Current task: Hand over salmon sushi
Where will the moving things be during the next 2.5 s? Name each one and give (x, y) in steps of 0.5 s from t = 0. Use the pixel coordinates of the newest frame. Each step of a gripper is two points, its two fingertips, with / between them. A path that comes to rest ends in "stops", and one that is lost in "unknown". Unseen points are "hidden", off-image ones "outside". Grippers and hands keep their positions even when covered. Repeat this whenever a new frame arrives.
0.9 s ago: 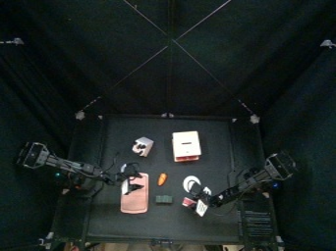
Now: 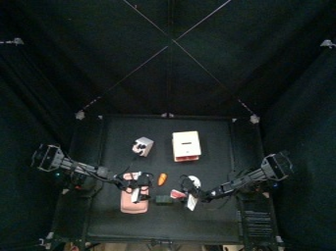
left gripper: (151, 198)/(152, 186) (159, 201)/(161, 190) (168, 203)/(170, 191) (169, 202)/(170, 193) stops
right gripper: (175, 199)/(178, 192) (171, 200)/(174, 192) (171, 201)/(173, 193) (171, 202)/(173, 194) (170, 203)/(173, 193) (170, 205)/(173, 192)

